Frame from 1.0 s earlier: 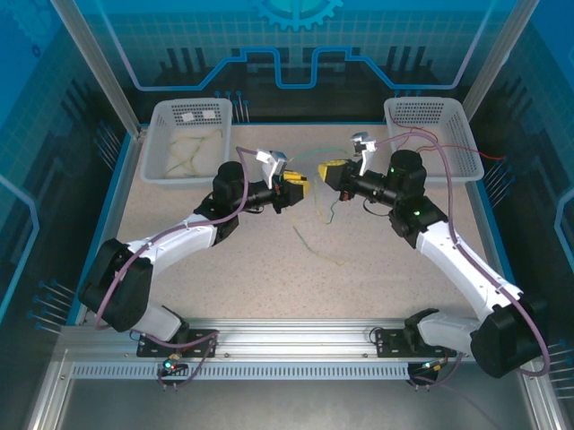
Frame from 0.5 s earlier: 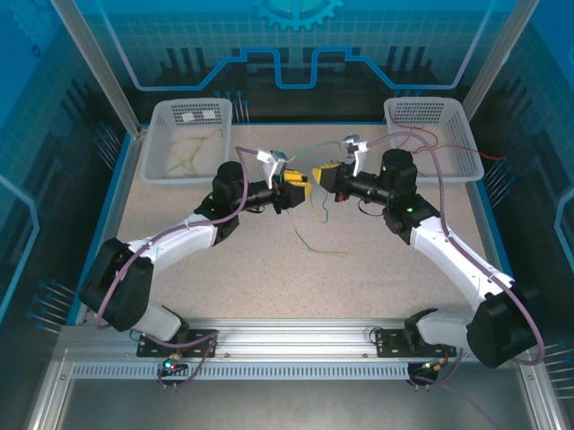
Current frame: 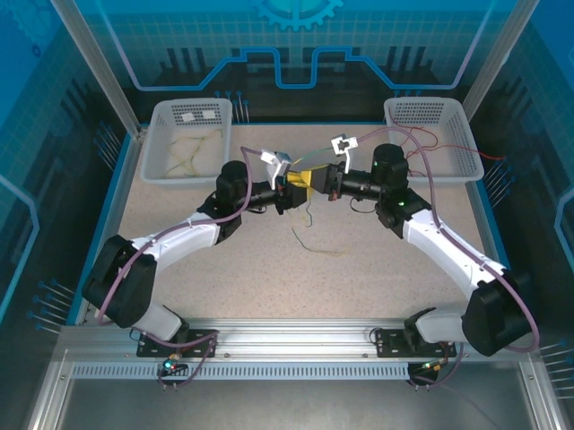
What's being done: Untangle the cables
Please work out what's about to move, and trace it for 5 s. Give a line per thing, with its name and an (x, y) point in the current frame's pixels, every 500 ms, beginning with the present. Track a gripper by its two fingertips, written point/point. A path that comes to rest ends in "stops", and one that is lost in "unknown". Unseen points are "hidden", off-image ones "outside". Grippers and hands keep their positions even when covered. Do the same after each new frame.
thin green cable: (307, 191) (267, 161) (227, 130) (187, 100) (190, 131) (194, 148) (197, 155) stops
thin yellow cable: (307, 206) (267, 174) (227, 142) (187, 109) (191, 137) (194, 152) (196, 157) stops
robot's left gripper: (309, 181)/(313, 187) (313, 188)/(314, 189) (266, 144)/(267, 145) (183, 76)/(184, 76) (190, 115)/(191, 115) (195, 133)/(196, 133) (201, 154)/(202, 154) (201, 154)/(205, 153) (185, 134)/(214, 132) (179, 143)/(214, 140) (182, 211)/(214, 208)
robot's right gripper: (303, 175)/(303, 175) (304, 177)/(307, 175) (329, 192)/(347, 175) (336, 198)/(358, 184) (341, 202)/(362, 187) (340, 203)/(361, 188) (337, 203)/(358, 188) (337, 203)/(358, 188) (339, 201)/(361, 185) (342, 194)/(371, 177) (391, 198)/(426, 199)

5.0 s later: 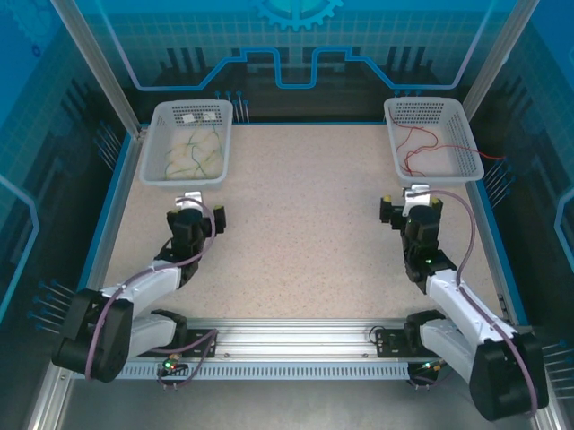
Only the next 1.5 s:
robot's left gripper: (182, 211)/(214, 208) (179, 211)/(210, 208) (187, 192)/(217, 193) (187, 198)/(216, 198)
robot's right gripper: (390, 197)/(425, 198) (386, 208)/(418, 206) (369, 209)/(399, 203) (372, 201)/(402, 197)

